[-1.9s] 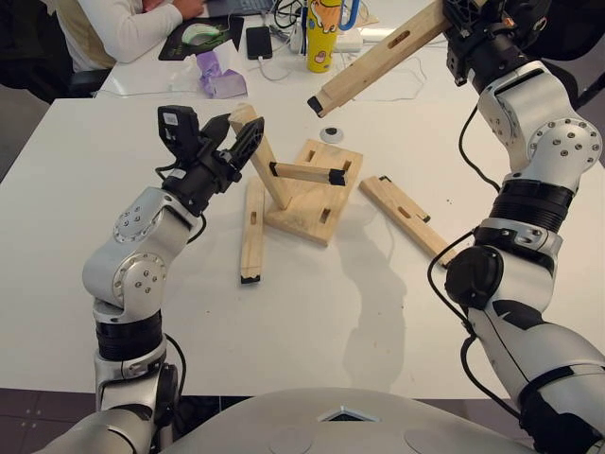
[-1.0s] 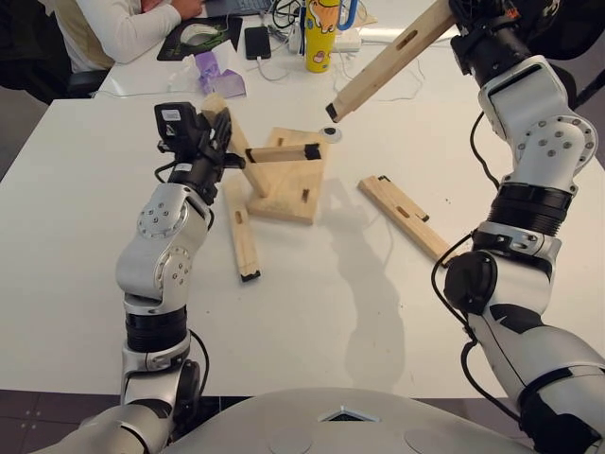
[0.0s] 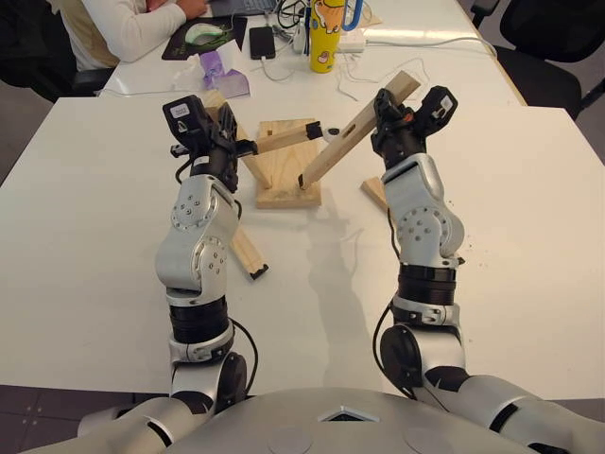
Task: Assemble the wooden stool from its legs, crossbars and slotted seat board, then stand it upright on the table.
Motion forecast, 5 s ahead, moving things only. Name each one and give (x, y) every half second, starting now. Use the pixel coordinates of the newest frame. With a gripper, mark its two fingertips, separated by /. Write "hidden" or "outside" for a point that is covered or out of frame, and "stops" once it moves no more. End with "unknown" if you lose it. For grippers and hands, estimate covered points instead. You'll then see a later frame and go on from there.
slotted wooden seat board: (288, 163) (297, 163) (296, 163) (294, 164) (295, 165) (295, 167) (293, 169) (293, 171) (295, 173) stops
wooden stool leg: (240, 140) (248, 141) (249, 141) (251, 141) (255, 142) (256, 144) (255, 148) (256, 150) (257, 153) stops
short wooden crossbar: (285, 138) (295, 138) (296, 139) (297, 141) (301, 142) (300, 145) (297, 149) (298, 152) (299, 155) stops
wooden stool leg: (359, 128) (370, 125) (360, 126) (351, 128) (349, 130) (347, 133) (343, 136) (348, 140) (343, 143) (340, 149) (340, 149)
wooden stool leg: (411, 222) (411, 222) (410, 222) (410, 222) (409, 223) (407, 224) (405, 226) (403, 228) stops
left gripper: (209, 108)/(227, 103) (217, 108)/(235, 103) (221, 107)/(239, 103) (224, 107)/(242, 103) (230, 107)/(249, 104) (232, 111)/(251, 108) (232, 116)/(250, 114) (232, 120)/(251, 118) (233, 125)/(250, 123) stops
right gripper: (383, 90)/(403, 100) (390, 87)/(410, 98) (374, 90)/(394, 100) (358, 93)/(379, 102) (352, 96)/(373, 104) (349, 101)/(370, 108) (345, 106)/(366, 113) (357, 111)/(376, 119) (347, 115)/(367, 121) (343, 122)/(363, 128) (343, 122)/(363, 128)

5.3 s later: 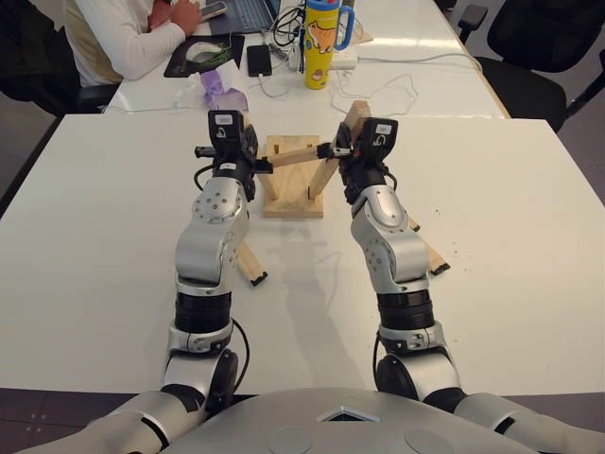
left gripper: (234, 126)/(251, 124) (224, 104)/(249, 101) (214, 82)/(246, 79) (243, 60)/(278, 60) (265, 107)/(293, 108) (268, 136)/(290, 135) (278, 133)/(298, 134) (280, 136)/(298, 144) (284, 134)/(299, 147) (288, 130)/(302, 147) (297, 127)/(308, 140)

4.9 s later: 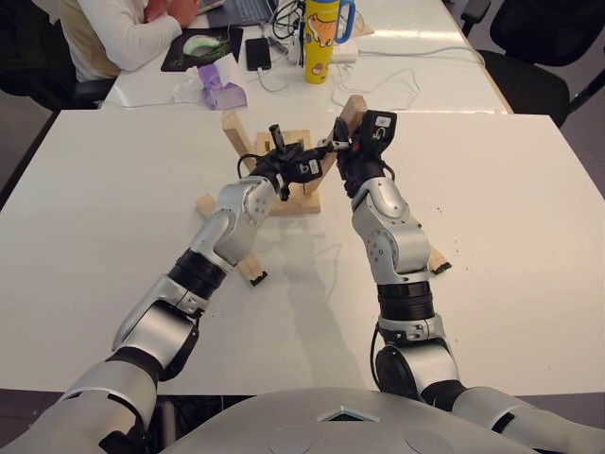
wooden stool leg: (250, 155) (249, 155) (249, 155) (251, 153) (250, 153) (250, 153) (250, 156) (254, 156) (259, 163) stops
short wooden crossbar: (292, 157) (291, 157) (292, 157) (295, 155) (294, 155) (293, 155) (293, 160) (298, 161) (301, 164) stops
wooden stool leg: (336, 144) (335, 144) (335, 143) (337, 141) (337, 141) (337, 141) (337, 147) (341, 149) (345, 149) stops
left gripper: (299, 144)/(306, 166) (291, 82)/(312, 71) (156, 23)/(195, 24) (141, 87)/(172, 87) (148, 128)/(171, 128) (153, 160)/(173, 161) (227, 158)/(238, 160) (189, 165)/(197, 166) (224, 172)/(231, 174) (237, 177)/(244, 179) (235, 179)/(242, 181)
right gripper: (338, 117)/(358, 124) (337, 117)/(357, 124) (336, 116)/(358, 123) (339, 116)/(363, 123) (374, 76)/(397, 77) (420, 117)/(432, 112) (345, 149)/(352, 142) (384, 153)/(390, 146) (356, 171)/(362, 165) (411, 93)/(418, 87) (374, 27)/(380, 20)

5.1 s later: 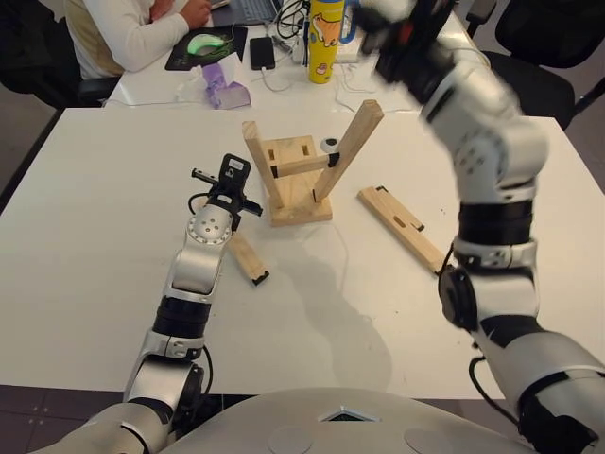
slotted wooden seat board: (295, 181) (305, 176) (305, 176) (298, 195) (297, 200) (297, 198) (297, 195) (305, 212) (307, 217) (304, 218) (289, 226)
wooden stool leg: (263, 165) (266, 152) (265, 152) (254, 180) (252, 187) (250, 181) (246, 174) (298, 134) (311, 125) (313, 128) (320, 139)
short wooden crossbar: (305, 166) (307, 163) (306, 163) (256, 156) (245, 154) (248, 152) (251, 149) (275, 144) (281, 143) (281, 144) (281, 149)
wooden stool leg: (349, 149) (350, 155) (350, 155) (259, 138) (237, 134) (242, 130) (248, 124) (244, 142) (243, 147) (242, 145) (240, 140)
wooden stool leg: (403, 231) (403, 231) (403, 231) (403, 231) (403, 233) (407, 237) (412, 241) stops
left gripper: (235, 180)/(242, 182) (232, 179)/(238, 181) (228, 178)/(235, 180) (214, 191)/(221, 193) (225, 220)/(230, 224) (238, 220)/(242, 224) (249, 212)/(253, 215) (250, 184)/(254, 187) (243, 181)/(248, 183) (235, 183)/(240, 185) (217, 178)/(223, 180)
right gripper: (352, 14)/(357, 7) (327, 60)/(330, 55) (365, 112)/(369, 106) (341, 143)/(344, 138) (336, 172)/(339, 167) (333, 188)/(336, 183) (329, 201)/(331, 196) (306, 234)/(308, 229) (324, 227)/(326, 222) (346, 208)/(349, 204) (357, 189)/(360, 185)

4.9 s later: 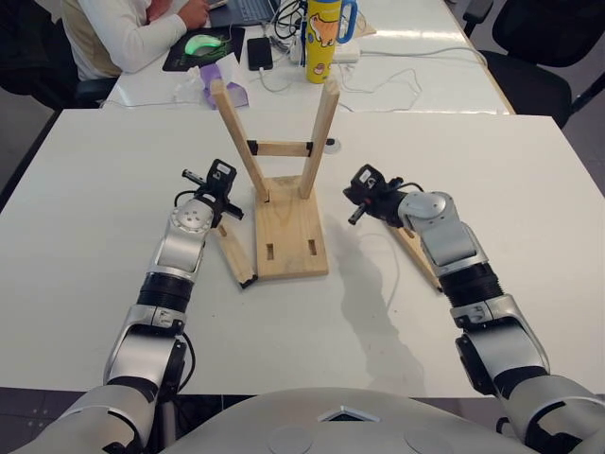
short wooden crossbar: (401, 208) (401, 208) (401, 208) (400, 208) (400, 208) (422, 142) (361, 66) (320, 99) (309, 124) (272, 153) (229, 184)
left gripper: (224, 180)/(230, 182) (189, 171)/(196, 171) (186, 170)/(193, 170) (191, 170)/(198, 170) (196, 170)/(202, 170) (227, 166)/(233, 167) (272, 128)/(279, 127) (282, 108)/(294, 101) (271, 99)/(278, 91) (233, 128)/(238, 120) (189, 166)/(194, 158)
right gripper: (344, 193)/(347, 189) (408, 174)/(412, 169) (416, 186)/(423, 180) (409, 207)/(420, 199) (403, 227)/(418, 218) (423, 170)/(440, 161) (374, 112)/(393, 94) (340, 141)/(354, 119) (329, 159)/(342, 138) (347, 137)/(363, 119) (372, 107)/(392, 92)

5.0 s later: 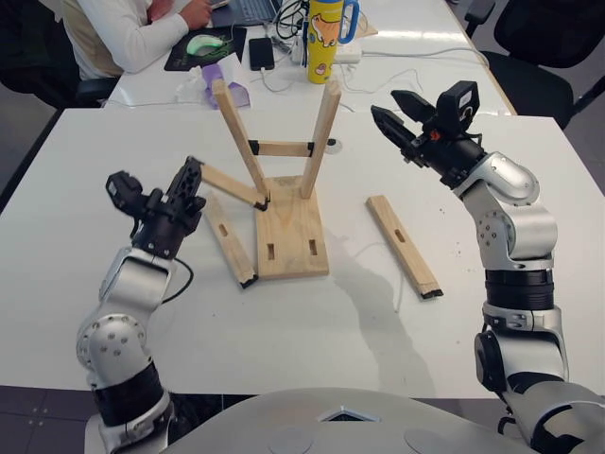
wooden stool leg: (228, 239) (228, 239) (228, 239) (228, 239) (214, 240) (200, 241) (193, 241) (195, 239) stops
short wooden crossbar: (229, 184) (200, 208) (183, 214) (193, 218) (187, 217) (180, 216) (178, 215) (181, 215) stops
left gripper: (189, 166)/(194, 158) (167, 193)/(169, 186) (151, 201)/(152, 194) (159, 205)/(161, 198) (159, 202)/(162, 195) (159, 199)/(163, 193) (160, 198)/(165, 192) (162, 199)/(170, 195) (164, 201)/(175, 199) (150, 145)/(166, 145) (153, 149)/(162, 148)
right gripper: (372, 107)/(392, 92) (406, 128)/(418, 126) (399, 155)/(408, 153) (398, 157)/(406, 154) (396, 156)/(405, 153) stops

